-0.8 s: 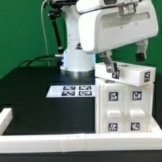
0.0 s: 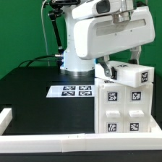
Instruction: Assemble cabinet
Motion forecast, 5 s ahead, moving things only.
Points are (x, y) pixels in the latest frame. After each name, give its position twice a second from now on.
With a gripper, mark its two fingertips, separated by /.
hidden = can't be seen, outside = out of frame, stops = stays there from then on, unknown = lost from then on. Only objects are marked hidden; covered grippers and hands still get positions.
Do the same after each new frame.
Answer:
white cabinet top with markers: (124, 73) (124, 73) (126, 74) (124, 74) (127, 73) (127, 73) (126, 73) (125, 74) stops
gripper: (113, 75)/(132, 68) (112, 74)/(134, 69) (113, 74)/(139, 70) (113, 73)/(138, 70) (118, 72)/(136, 71) (124, 70)/(132, 71) (127, 70)/(127, 73) (130, 70)/(120, 74) (134, 68)/(120, 74) (135, 58)/(121, 62) (126, 61)/(131, 63)

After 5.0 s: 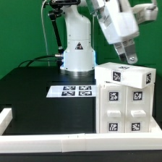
white cabinet top with markers: (125, 75) (125, 75) (125, 75) (125, 75) (125, 75) (124, 75) (123, 75) (124, 75) (124, 76) (121, 76) (123, 75)
gripper: (126, 61)/(131, 63) (119, 64)/(142, 61) (112, 64)/(148, 57) (110, 66)/(147, 57) (113, 69)/(141, 59) (113, 76)/(135, 65) (112, 77)/(131, 67) (111, 75)/(132, 68) (111, 73)/(136, 69) (111, 72)/(136, 70) (114, 71)/(134, 71)

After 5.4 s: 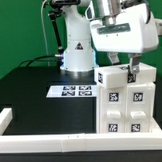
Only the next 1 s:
gripper: (119, 70)/(132, 73) (124, 69)/(128, 73) (125, 68)/(129, 74)

